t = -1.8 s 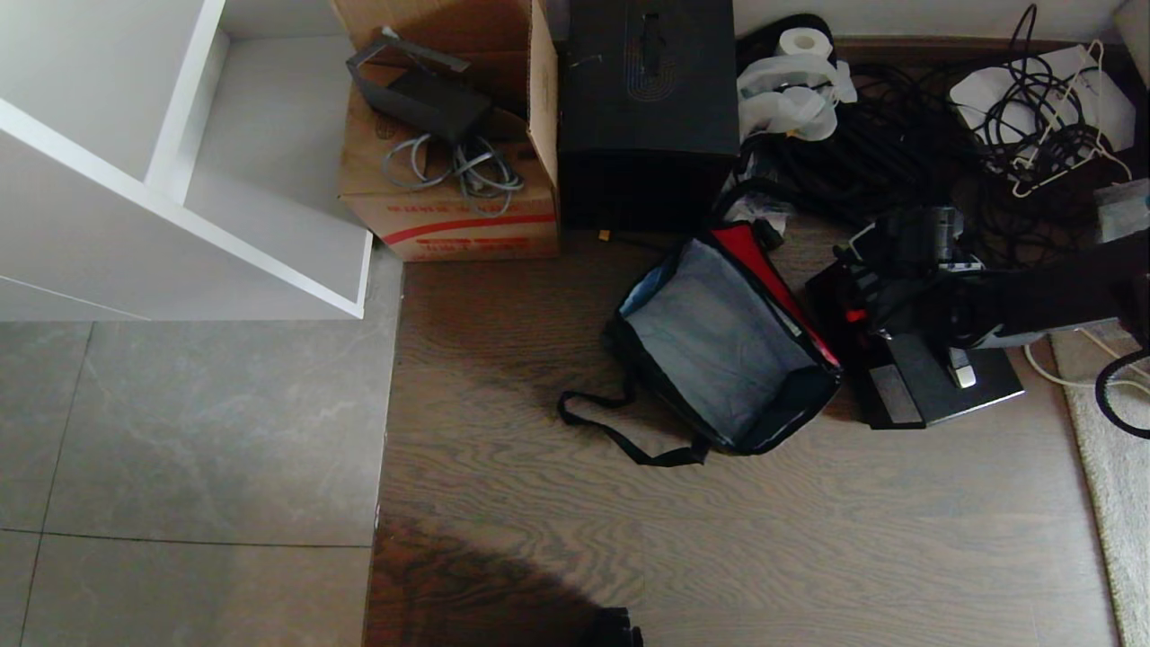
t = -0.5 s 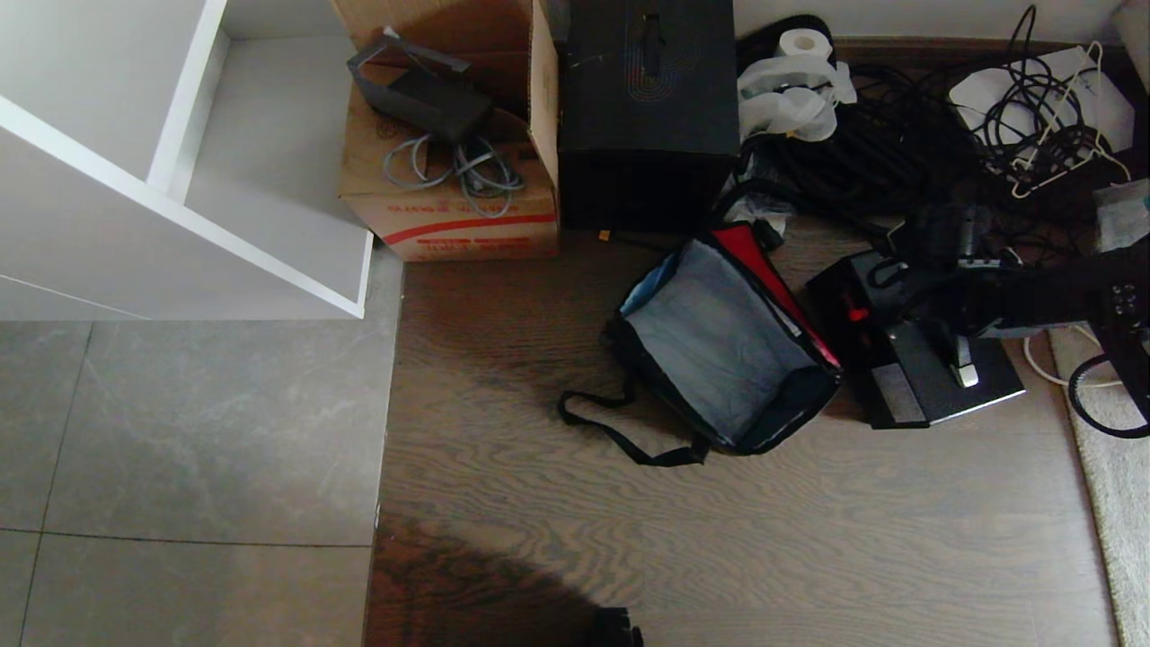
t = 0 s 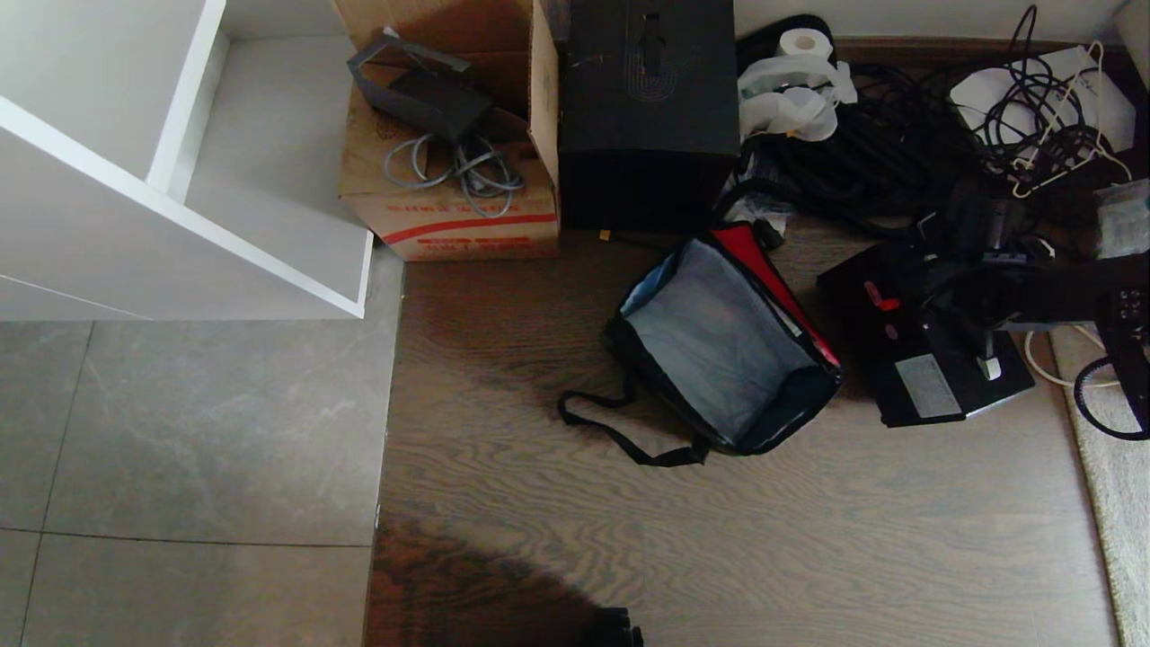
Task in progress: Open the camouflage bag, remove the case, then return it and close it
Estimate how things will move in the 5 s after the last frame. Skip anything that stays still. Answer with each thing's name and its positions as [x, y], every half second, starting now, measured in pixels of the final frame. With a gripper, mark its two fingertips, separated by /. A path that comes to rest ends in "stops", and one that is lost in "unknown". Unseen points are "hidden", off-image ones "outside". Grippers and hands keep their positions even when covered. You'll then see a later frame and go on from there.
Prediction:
black case with handle: [922, 331] [925, 331] [929, 331] [931, 324] [938, 300] [932, 274] [905, 262] [859, 276] [801, 298] [769, 315] [749, 323]
robot's right gripper: [981, 278]/[1064, 242] [993, 293]/[1073, 255] [1004, 291]/[1037, 275] [1016, 279]/[1025, 274] [1026, 239]/[1036, 234] [1023, 203]/[1035, 196] [987, 176]/[1000, 168] [926, 185]/[939, 176] [850, 211]/[862, 202] [810, 233]/[821, 225] [788, 245]/[798, 236]

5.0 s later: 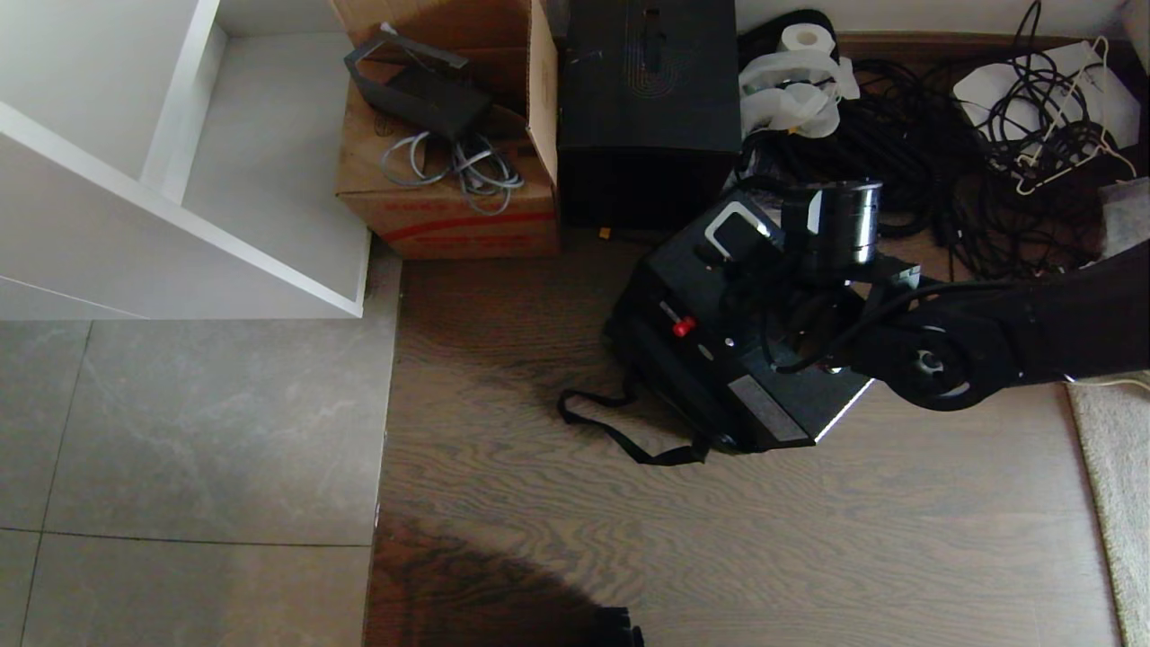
black case with handle: [749, 323] [740, 327] [733, 332] [730, 338] [722, 332] [711, 344] [699, 352] stops
robot's right gripper: [788, 245]/[798, 236] [780, 253]/[789, 245] [774, 257]/[784, 249] [771, 266]/[780, 259] [762, 259]/[770, 251] [744, 276]/[752, 269] [726, 288]/[734, 281] [707, 320]/[727, 301] [694, 361]/[733, 315] [788, 350]/[820, 320] [793, 373]/[795, 372]

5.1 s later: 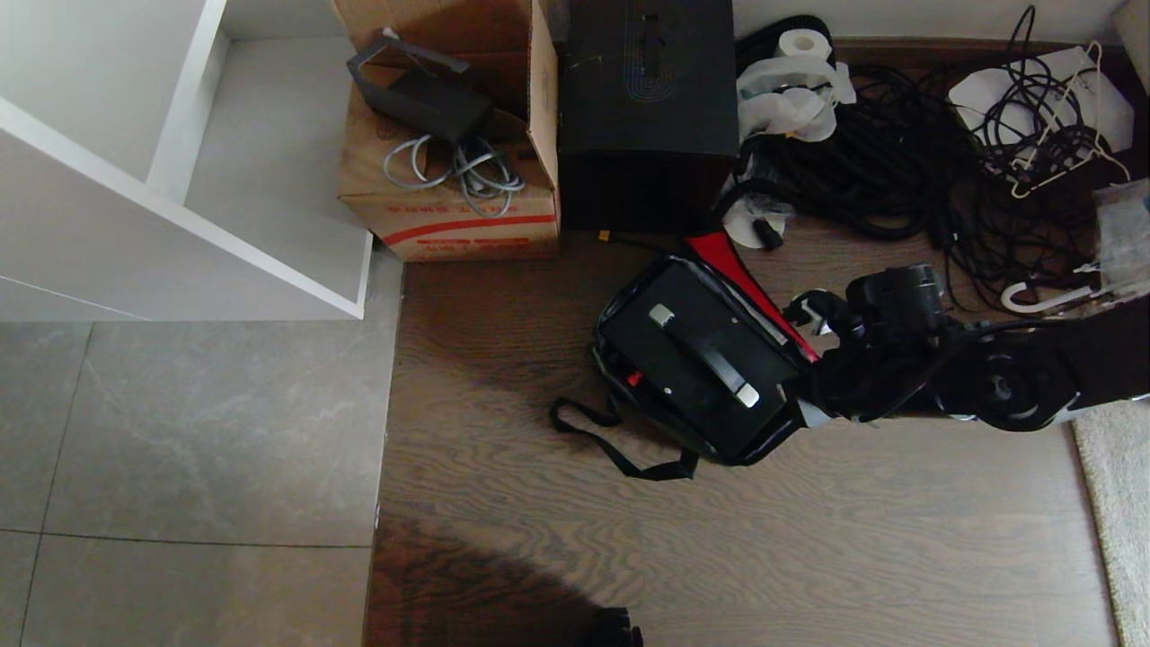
robot's right gripper: [784, 374]/[785, 373] [794, 349]/[806, 355] [826, 331]/[857, 356] [834, 305]/[860, 350] [831, 305]/[854, 358] [822, 320]/[842, 377] [807, 308]/[821, 365] [804, 297]/[810, 332] [809, 303]/[810, 306] [814, 322]/[815, 324] [795, 295]/[796, 297]

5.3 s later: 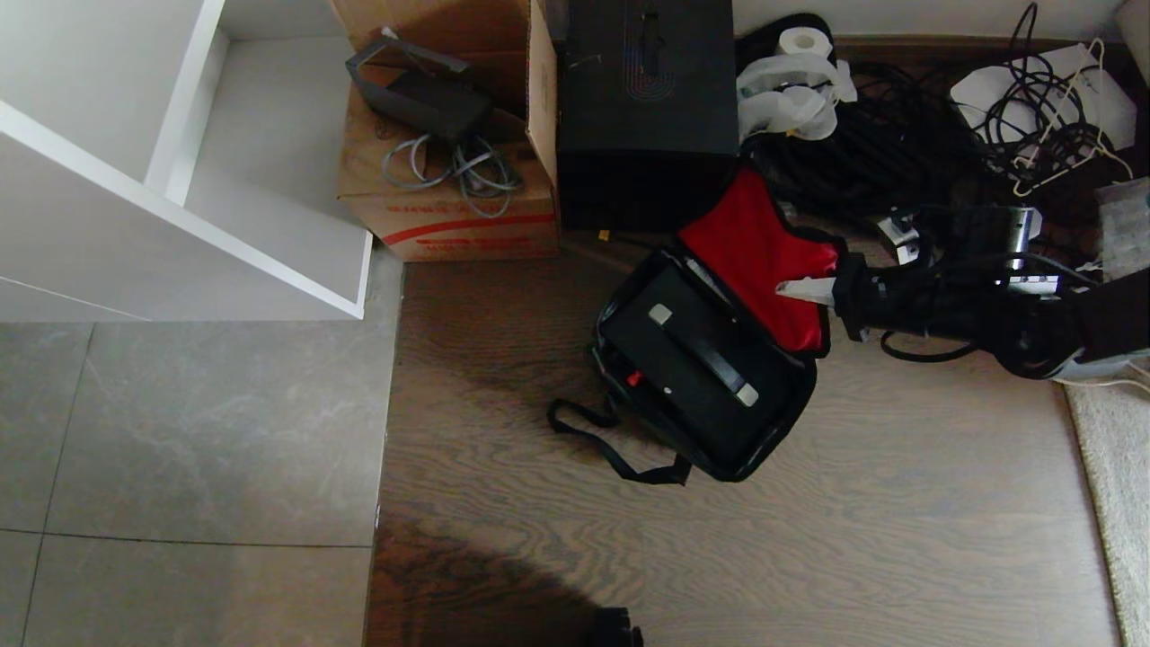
camouflage bag: [717, 334] [708, 338] [700, 354] stops
robot's right gripper: [781, 273]/[782, 276] [761, 307]/[775, 323] [755, 408]/[776, 423] [766, 406]/[787, 425] [756, 342]/[761, 350] [858, 459]/[859, 459] [1070, 630]/[1072, 629] outside outside stops

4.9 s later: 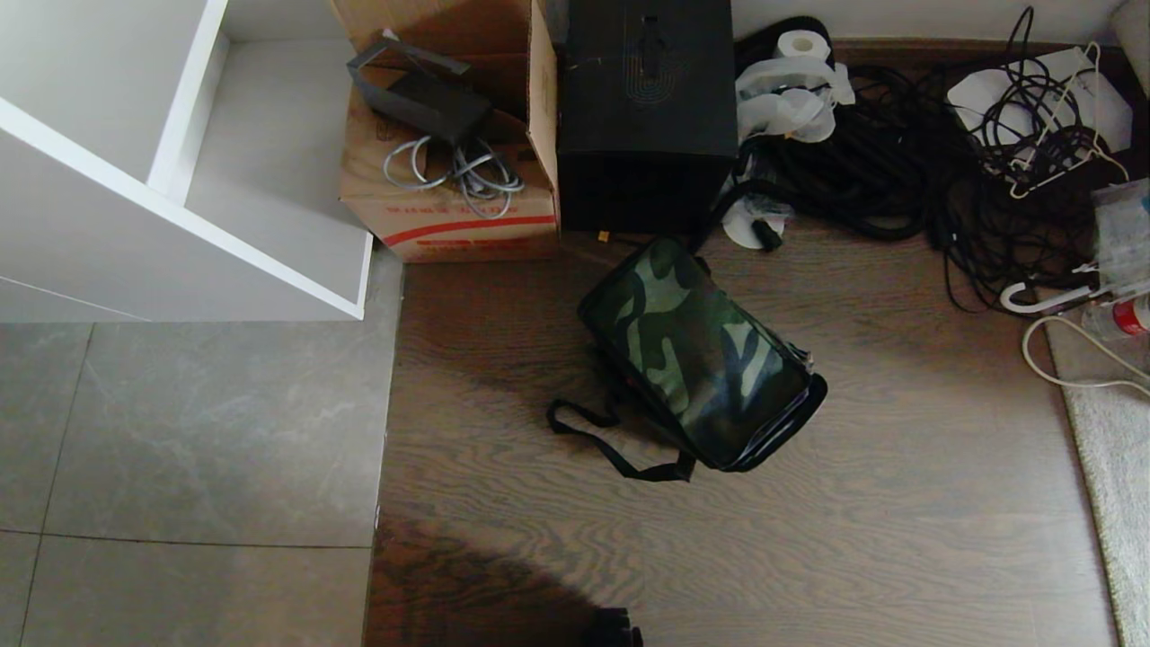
camouflage bag: [699, 356] [692, 379] [685, 401] [679, 426] [674, 452] [671, 478] [670, 505] [668, 531] [667, 550] stops

